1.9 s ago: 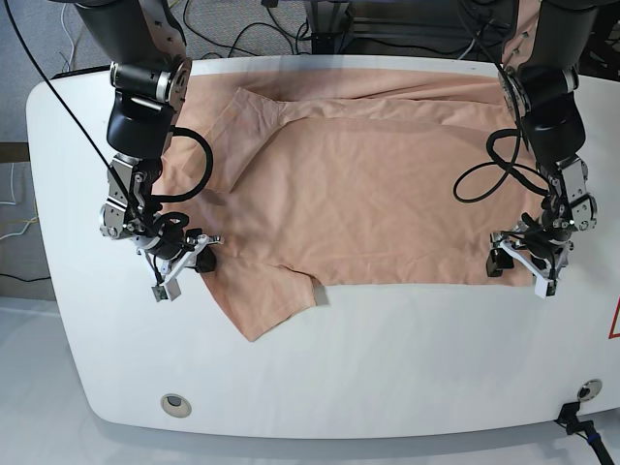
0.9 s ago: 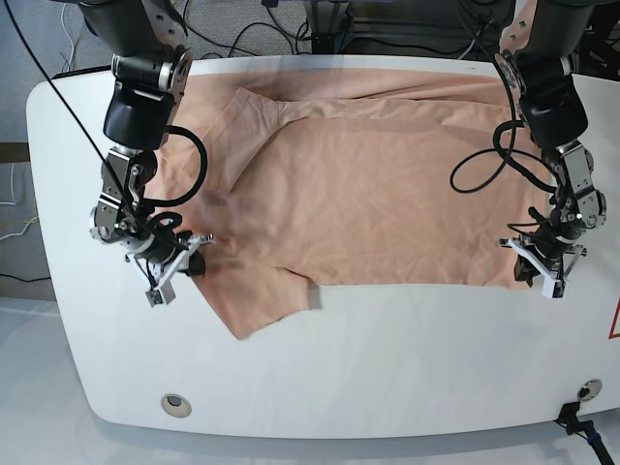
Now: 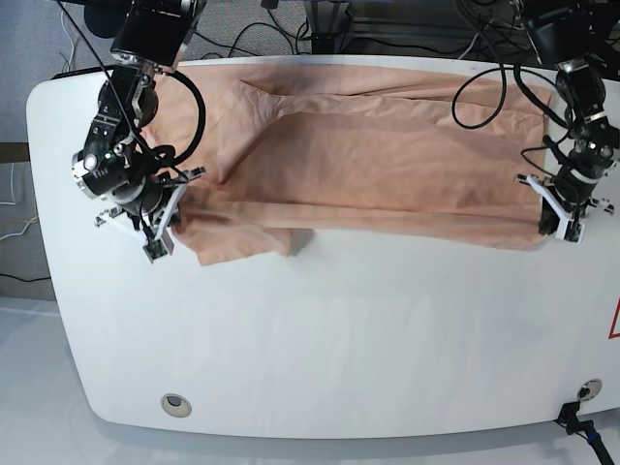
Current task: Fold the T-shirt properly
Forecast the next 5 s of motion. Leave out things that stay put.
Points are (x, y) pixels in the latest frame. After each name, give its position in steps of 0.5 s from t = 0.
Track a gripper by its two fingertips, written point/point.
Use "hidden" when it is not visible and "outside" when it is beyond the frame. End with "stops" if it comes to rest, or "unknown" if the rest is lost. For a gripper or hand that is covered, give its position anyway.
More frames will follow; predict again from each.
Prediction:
peach T-shirt: (342, 155) (343, 147) (343, 145) stops
robot's left gripper: (547, 237)/(546, 237) (568, 208)/(544, 200) (575, 235)/(543, 223) (568, 233)/(537, 222) (567, 233)/(535, 222) (567, 232)/(535, 222) (565, 230)/(534, 220) (555, 224)/(524, 213) stops
robot's right gripper: (176, 229)/(175, 229) (182, 186)/(170, 191) (192, 225)/(163, 235) (219, 240)/(194, 246) (235, 235)/(211, 240) (242, 233)/(226, 237) (235, 239)/(234, 240) (239, 161)/(238, 161) (245, 109)/(244, 110) (253, 117)/(231, 132) (258, 157)/(234, 169)

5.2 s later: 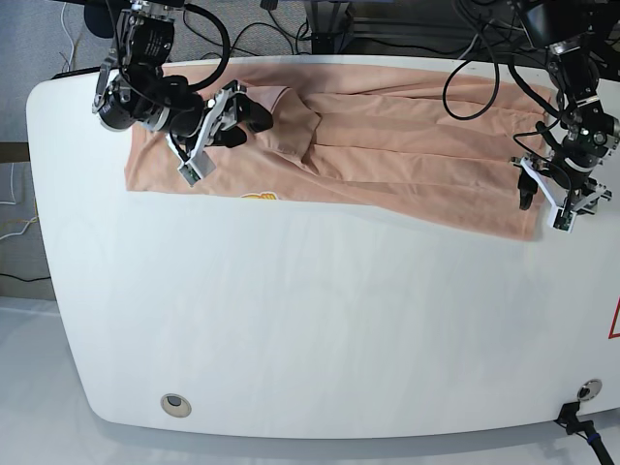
robot's left gripper: (553, 223)/(522, 213) (546, 223)/(515, 212) (546, 223)/(515, 212) (546, 223)/(515, 212) (546, 223)/(515, 212) (546, 223)/(515, 212) (547, 223)/(516, 212) (547, 223)/(516, 212) (552, 231)/(515, 220) (552, 243)/(517, 239) (527, 241)/(509, 238)
robot's right gripper: (267, 133)/(245, 145) (272, 134)/(249, 147) (269, 129)/(245, 142) (269, 123)/(246, 136) (258, 125)/(257, 125) (275, 96)/(274, 96) (276, 71)/(267, 79) (278, 69)/(268, 83) (259, 158)/(245, 169) (266, 153)/(252, 165) (267, 150)/(253, 161)

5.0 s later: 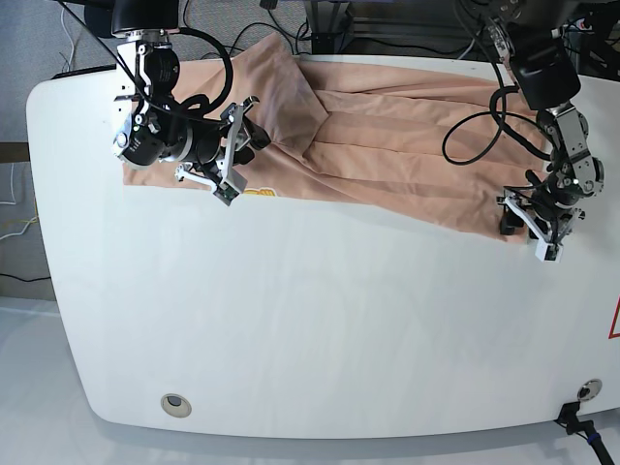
peach T-shirt: (342, 137) (348, 139) (348, 139) (348, 139) (348, 139) (348, 139) (348, 138) (347, 137) (347, 134) (354, 128) (354, 126)
robot's left gripper: (527, 241)/(509, 238) (531, 232)/(527, 231) (533, 208)/(529, 207) (572, 218)/(532, 211) (558, 199)/(521, 196) (536, 200)/(510, 195) (525, 197)/(524, 197) (532, 183)/(531, 183) (555, 155)/(554, 155) (573, 153)/(572, 153) (595, 126)/(569, 116)
robot's right gripper: (267, 150)/(253, 161) (270, 140)/(257, 150) (271, 141)/(258, 151) (271, 141)/(258, 150) (271, 140)/(258, 150) (271, 141)/(258, 150) (271, 141)/(258, 150) (273, 140)/(260, 150) (277, 140)/(264, 150) stops

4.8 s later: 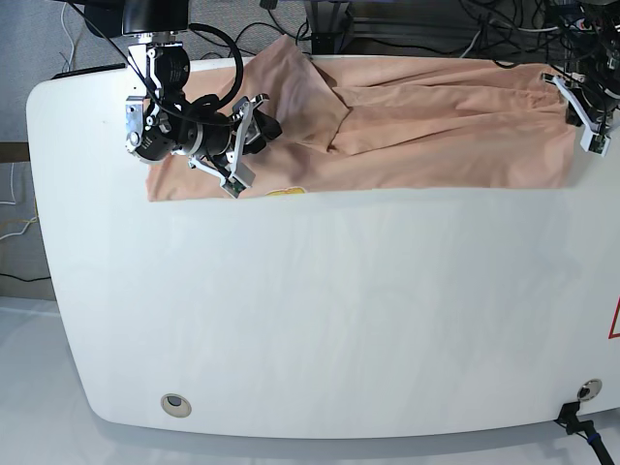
peach T-shirt: (354, 126) (356, 126) (356, 126) (355, 129) (356, 150) (353, 171) (351, 177) (340, 179) stops
robot's left gripper: (573, 129)/(568, 127) (609, 141)/(583, 131) (523, 146)/(496, 132) (468, 124)/(468, 123) (472, 156)/(472, 156) (476, 180)/(476, 179) (495, 194)/(481, 185) (562, 208)/(542, 201) (587, 179)/(555, 178) (551, 196)/(513, 191) (537, 196)/(500, 190)
robot's right gripper: (277, 141)/(264, 150) (279, 141)/(266, 151) (290, 153)/(277, 163) (269, 142)/(269, 142) (277, 159)/(277, 160) (261, 185)/(261, 185) (259, 189)/(259, 189) (249, 193)/(249, 193) (258, 193)/(258, 193) stops

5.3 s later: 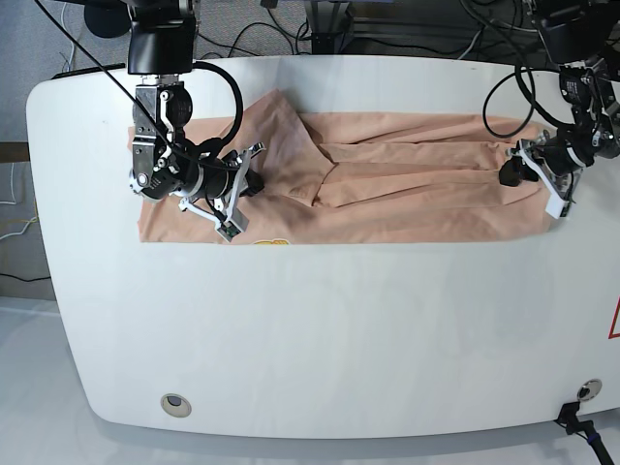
peach T-shirt: (341, 177) (330, 177) (307, 179) (283, 180) stops
robot's left gripper: (510, 188)/(502, 187) (489, 202)/(485, 200) (375, 197)/(371, 194) (329, 200)/(326, 196) (316, 209)/(293, 184) (393, 237)/(368, 210) (409, 209)/(384, 182) (409, 197)/(384, 171) (444, 215)/(418, 190) stops
robot's right gripper: (257, 193)/(257, 193) (257, 193)/(257, 193) (258, 192)/(258, 192) (258, 192)/(258, 192) (264, 192)/(264, 192) (264, 192)/(264, 192) (262, 197)/(262, 197) (285, 259)/(285, 259) (337, 203)/(337, 203) (337, 168)/(337, 168) (270, 208)/(270, 208)

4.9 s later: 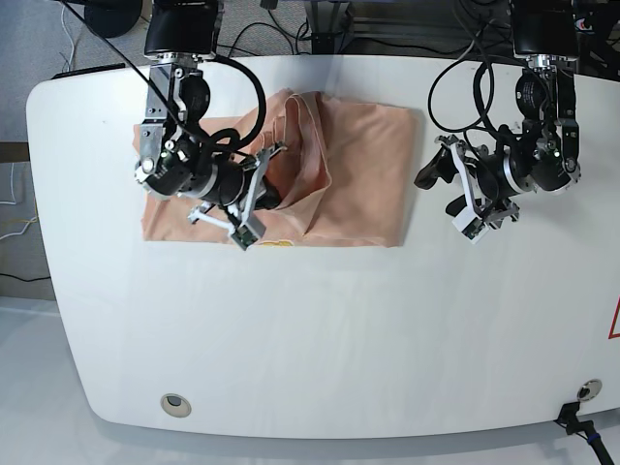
robot's left gripper: (443, 214)/(417, 190) (444, 207)/(418, 185) (443, 208)/(417, 185) (443, 211)/(417, 188) (443, 210)/(418, 187) (436, 213)/(410, 187) (370, 215)/(343, 169) (377, 203)/(349, 159) (383, 202)/(355, 158) stops
robot's right gripper: (277, 205)/(277, 205) (299, 217)/(299, 217) (346, 203)/(346, 203) (333, 170)/(333, 170) (255, 217)/(255, 217) (230, 245)/(230, 245) (170, 231)/(169, 231) (131, 210)/(112, 207) (148, 208)/(120, 198) (181, 194)/(157, 184) (206, 182)/(188, 180)

